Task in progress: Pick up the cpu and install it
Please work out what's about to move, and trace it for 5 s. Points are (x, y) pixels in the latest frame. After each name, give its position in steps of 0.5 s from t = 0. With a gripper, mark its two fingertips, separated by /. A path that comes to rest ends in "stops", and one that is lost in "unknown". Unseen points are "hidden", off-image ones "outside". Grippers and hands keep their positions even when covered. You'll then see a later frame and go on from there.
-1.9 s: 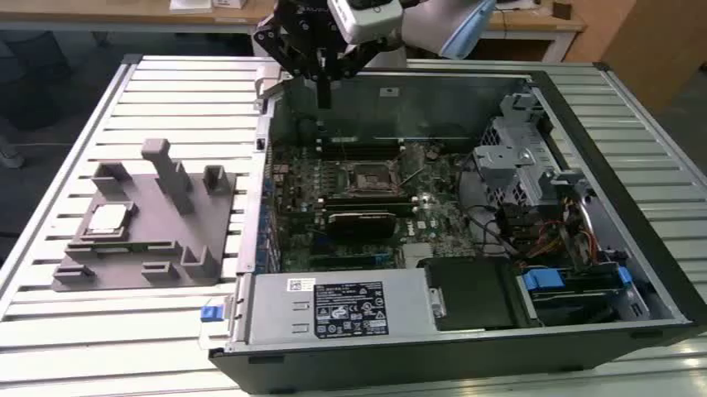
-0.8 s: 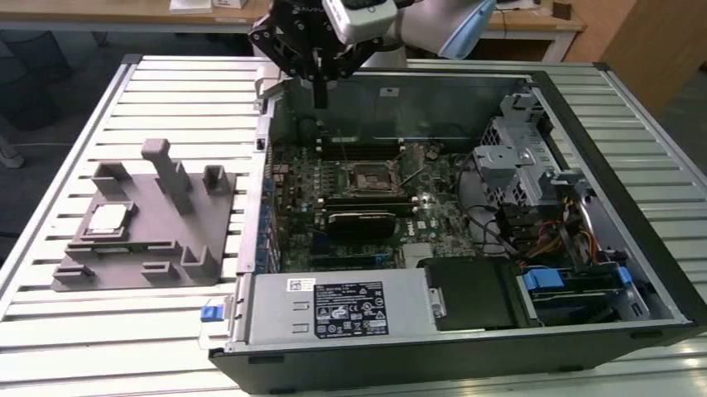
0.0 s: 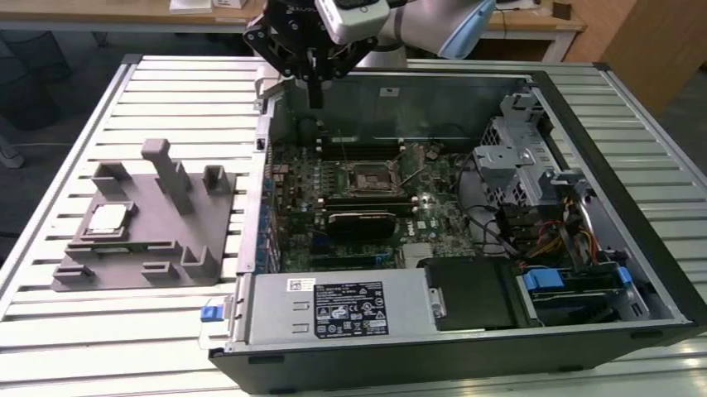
gripper: (318, 112)/(318, 112) (316, 113)/(315, 113) (314, 113)/(314, 113) (313, 113)/(312, 113) (311, 113)/(310, 113) (309, 113)/(309, 113) (307, 113)/(307, 113) (306, 113)/(305, 113) stops

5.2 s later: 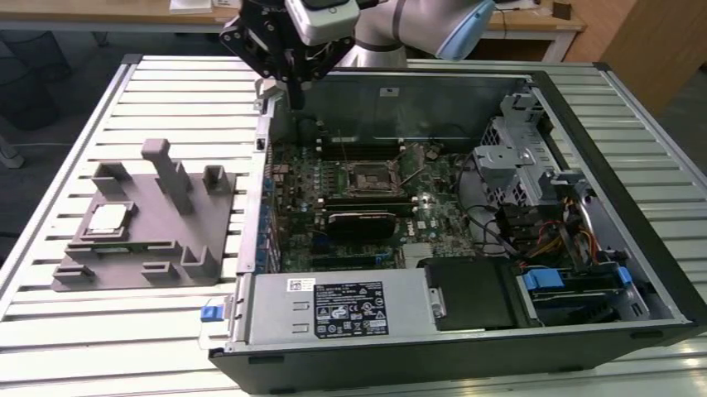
gripper: (300, 113)/(299, 113) (298, 113)/(298, 113) (297, 114)/(296, 114) (295, 114)/(295, 114) (294, 114)/(293, 114) (292, 114)/(292, 114) (291, 114)/(290, 114) (289, 114)/(289, 114) stops

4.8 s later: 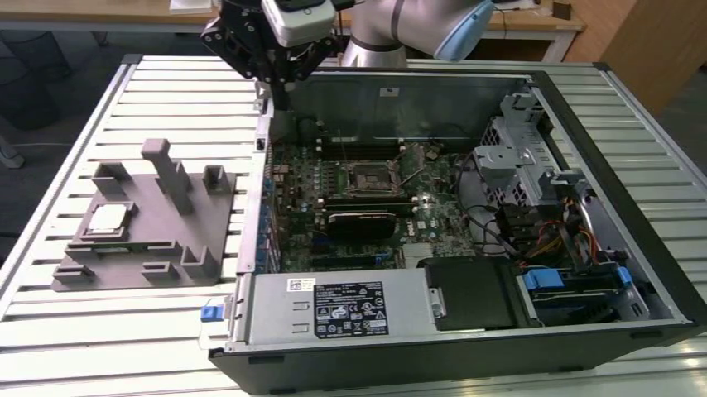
gripper: (285, 114)/(285, 114) (284, 114)/(283, 114) (282, 115)/(281, 115) (280, 115)/(280, 115) (279, 115)/(278, 115) (277, 115)/(276, 115) (275, 115)/(274, 115) (273, 115)/(273, 115) stops

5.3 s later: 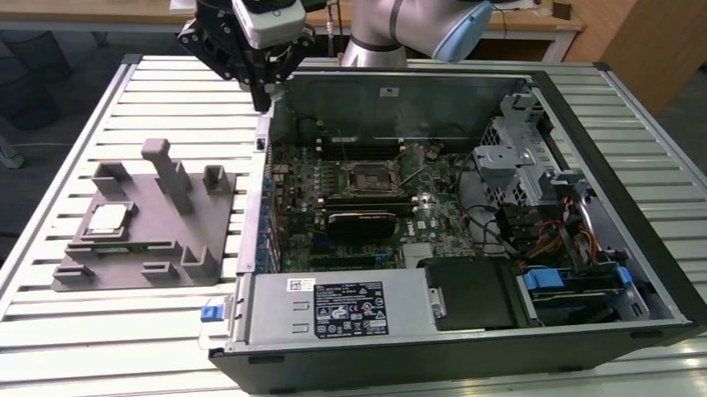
gripper: (267, 116)/(267, 116) (264, 116)/(264, 116) (260, 116)/(259, 116) (255, 116)/(254, 116) (251, 116)/(250, 116) (247, 117)/(246, 117) (243, 117)/(243, 117) (239, 117)/(239, 117) (236, 117)/(236, 117) (233, 118)/(233, 118) (230, 118)/(229, 118)

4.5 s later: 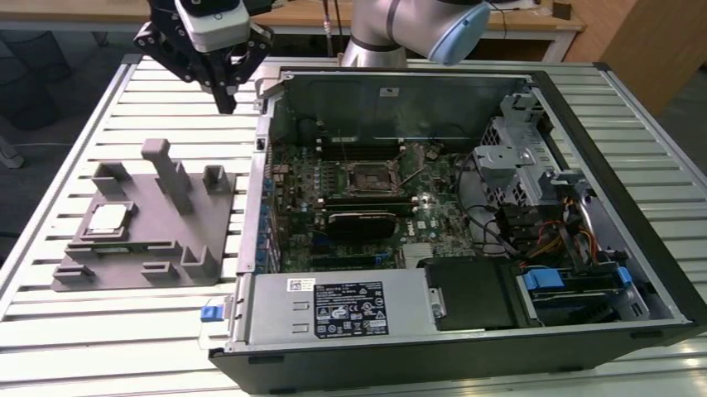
gripper: (233, 118)/(233, 118) (230, 118)/(229, 118) (224, 118)/(223, 118) (216, 119)/(215, 119) (209, 119)/(209, 119) (206, 120)/(205, 120) (201, 120)/(200, 120) (193, 120)/(192, 120) (183, 121)/(183, 121) (177, 121)/(176, 121) (171, 122)/(171, 122)

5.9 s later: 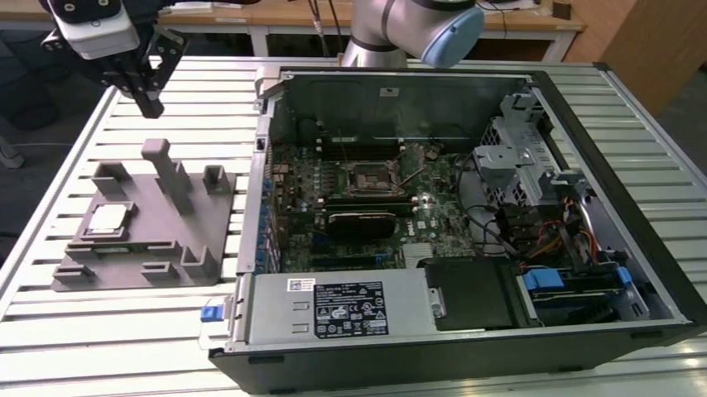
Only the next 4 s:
gripper: (162, 122)/(161, 122) (156, 123)/(156, 123) (149, 123)/(149, 123) (134, 124)/(133, 124) (113, 125)/(113, 125) (93, 126)/(93, 126) (73, 126)/(72, 126) (53, 127)/(53, 127) (38, 127)/(37, 127)

